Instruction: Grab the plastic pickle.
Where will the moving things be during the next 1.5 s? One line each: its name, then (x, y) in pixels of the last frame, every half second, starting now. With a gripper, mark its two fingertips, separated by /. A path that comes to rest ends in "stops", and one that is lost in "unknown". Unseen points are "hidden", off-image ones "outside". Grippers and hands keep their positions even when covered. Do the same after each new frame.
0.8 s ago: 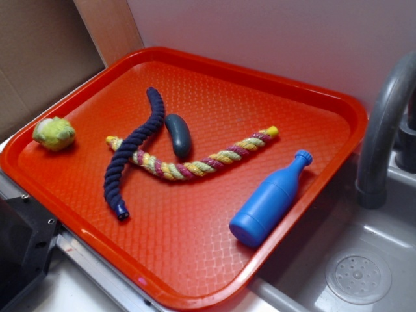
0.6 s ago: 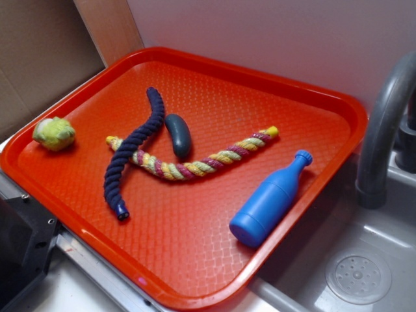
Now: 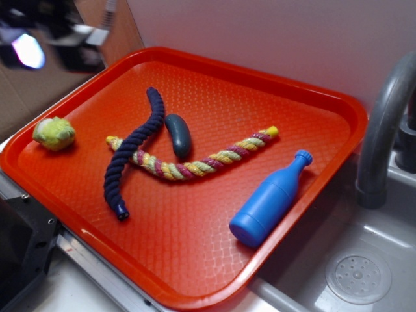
robot's right gripper: (43, 59)/(89, 61) (130, 120)/(178, 101) (167, 136)/(204, 119) (164, 134)/(190, 124)

